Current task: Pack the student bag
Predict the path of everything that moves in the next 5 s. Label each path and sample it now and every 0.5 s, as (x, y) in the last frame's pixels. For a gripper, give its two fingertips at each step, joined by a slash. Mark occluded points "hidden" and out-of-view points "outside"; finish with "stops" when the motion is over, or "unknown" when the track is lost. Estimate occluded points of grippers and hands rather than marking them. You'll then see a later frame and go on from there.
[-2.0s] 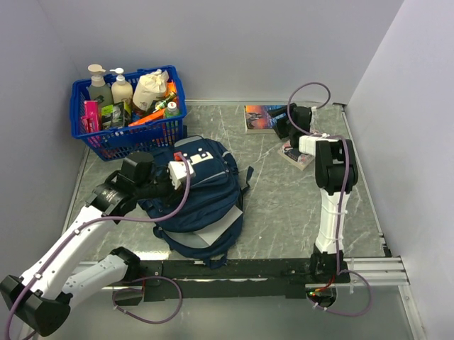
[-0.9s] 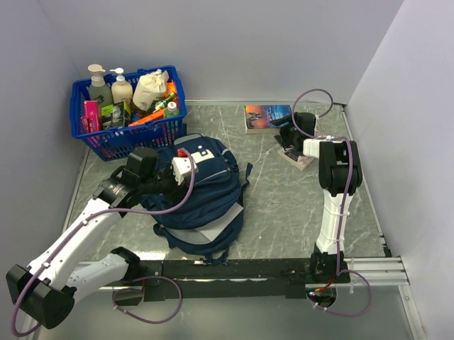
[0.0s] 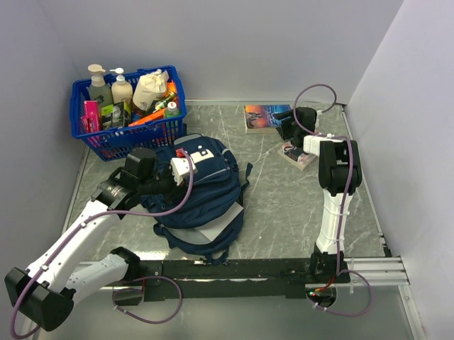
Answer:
Jane Eyre book: (267, 118) (267, 117) (267, 116) (267, 116) (255, 126) (259, 160) (266, 145) (265, 159) (253, 181) (253, 205) (244, 208)
silver laptop: (204, 208) (204, 208) (204, 208) (204, 208) (204, 207) (201, 208) (196, 209) (202, 202) (208, 195) (208, 198) (206, 201)
robot's left gripper: (191, 187)/(191, 187) (191, 187)/(191, 187) (191, 187)/(191, 187) (191, 185)/(191, 185) (189, 182)/(189, 182) (184, 183)/(184, 183) (174, 185)/(174, 185) (177, 165)/(177, 165) (190, 165)/(190, 165) (190, 169)/(190, 169) (188, 176)/(188, 176)
robot's right gripper: (275, 115)/(278, 127) (277, 112)/(279, 122) (275, 115)/(277, 121) (275, 122)/(275, 122) (261, 128)/(261, 128) (266, 144)/(266, 144) (276, 124)/(276, 124) (282, 130)/(282, 130) (259, 151)/(259, 151) (248, 189)/(248, 189) (229, 169)/(229, 169)

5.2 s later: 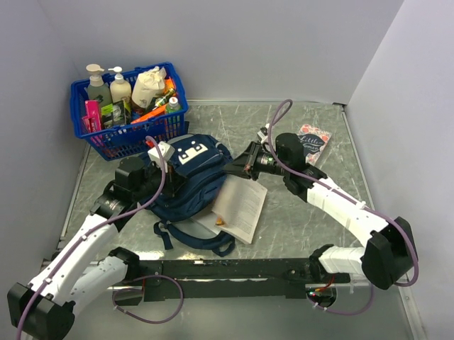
Jane Eyre book: (238, 207) (262, 215) (272, 219) (263, 218) (251, 217) (250, 215) (249, 216) (253, 202) (251, 205) (250, 205) (242, 203)
silver laptop: (205, 202) (205, 202) (205, 202) (205, 202) (193, 204) (193, 204) (192, 204) (194, 202) (189, 205) (193, 204) (202, 201)
robot's left gripper: (186, 177)/(186, 177) (186, 178)/(186, 178) (186, 178)/(186, 178) (186, 178)/(186, 178) (184, 180)/(184, 180) (184, 180)/(184, 180) (184, 179)/(184, 179) (184, 177)/(184, 177) (182, 176)/(182, 176) (182, 171)/(182, 171) (186, 161)/(186, 161)
robot's right gripper: (222, 169)/(222, 169) (243, 192)/(260, 199) (282, 204)/(303, 216) (269, 214)/(285, 223) (258, 211)/(267, 217) (257, 208)/(263, 212) (262, 215)/(262, 215) (267, 198)/(269, 199) (266, 199)/(267, 201) (267, 201)/(268, 203) (260, 199)/(261, 201)

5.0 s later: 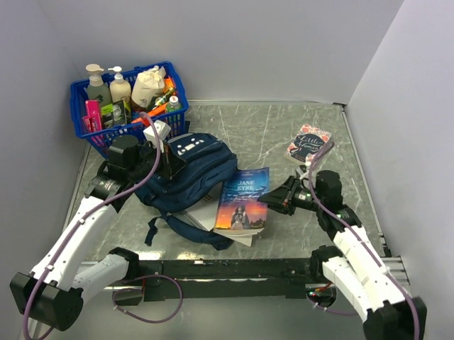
Jane Eyre book: (242, 203) (227, 199) (215, 195) (203, 191) hidden hidden hidden hidden hidden hidden (200, 193)
Little Women book: (308, 147) (308, 147) (308, 147) (308, 147) (308, 147) (308, 147) (308, 147) (307, 146) (303, 150) (293, 163) (288, 175)
robot's left gripper: (187, 162)/(187, 162) (195, 171)/(195, 171) (196, 171)/(196, 171) (195, 172)/(195, 172) (193, 177)/(193, 177) stops
robot's right gripper: (258, 199)/(259, 201) (242, 197)/(243, 199) (217, 186)/(218, 188) (223, 179)/(233, 189) (289, 152)/(303, 167) (312, 150)/(325, 166) (311, 147)/(323, 161) (314, 152)/(318, 157) (315, 155)/(315, 155) (294, 172)/(294, 172) (291, 188)/(297, 195)

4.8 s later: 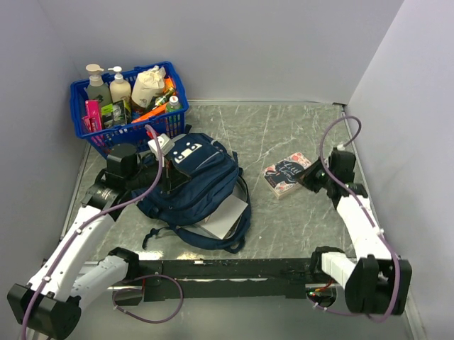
Little Women book: (288, 175) (288, 175) (288, 175) (287, 173) (286, 171) (285, 169) (282, 177) (278, 190) (274, 190) (268, 185) (261, 179)
robot's right gripper: (293, 177)/(293, 177) (294, 183)/(303, 193) (294, 178)/(301, 187) (294, 177)/(299, 183) (295, 171)/(299, 177) (295, 171)/(295, 171) (294, 167)/(294, 167) (289, 185)/(289, 185) (285, 189)/(286, 190) (276, 180)/(280, 184) (263, 172)/(268, 175)

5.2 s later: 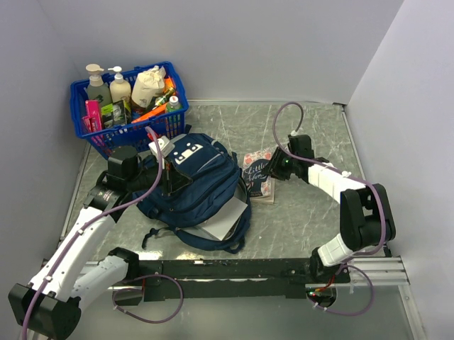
Little Women book: (258, 176) (258, 181) (258, 187) (253, 196) (235, 200) (219, 194) (203, 190) (203, 190) hidden hidden hidden
silver laptop: (209, 205) (209, 205) (209, 205) (209, 205) (209, 203) (208, 201) (207, 201) (207, 201) (206, 203) (210, 207) (217, 212)
robot's left gripper: (192, 180)/(192, 180) (192, 180)/(192, 180) (190, 175)/(190, 175) (190, 175)/(190, 175) (189, 174)/(189, 174) (187, 174)/(187, 174) (188, 174)/(188, 174) (188, 175)/(188, 175) (192, 177)/(192, 177) (200, 183)/(200, 183) (207, 193)/(207, 193)
robot's right gripper: (262, 172)/(266, 174) (267, 171)/(267, 171) (268, 163)/(268, 163) (261, 188)/(261, 188) (237, 187)/(237, 187) (217, 173)/(217, 173) (205, 188)/(209, 190) (233, 196)/(233, 196) (209, 197)/(209, 197) (243, 192)/(245, 193) (260, 210)/(260, 210)

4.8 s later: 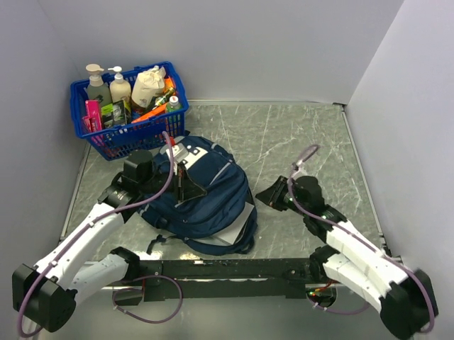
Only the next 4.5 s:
navy blue backpack: (199, 196) (200, 197) (200, 197) (198, 196) (193, 192) (189, 190) (184, 189) (173, 189) (177, 190) (179, 190)
silver laptop: (216, 212) (217, 212) (217, 212) (215, 211) (205, 207) hidden hidden hidden (193, 200) (193, 200)
robot's left gripper: (207, 192)/(207, 192) (206, 192)/(206, 192) (205, 190)/(205, 190) (204, 189)/(204, 189) (203, 186)/(203, 186) (201, 183)/(201, 183) (202, 189)/(202, 189) (201, 185)/(201, 185) (195, 184)/(195, 184) (193, 188)/(193, 188)
robot's right gripper: (256, 196)/(258, 196) (259, 204)/(259, 204) (248, 221)/(248, 221) (247, 228)/(247, 228) (240, 222)/(240, 222) (226, 213)/(226, 213) (227, 200)/(227, 200) (211, 207)/(211, 207) (221, 188)/(232, 191) (237, 216)/(248, 217)

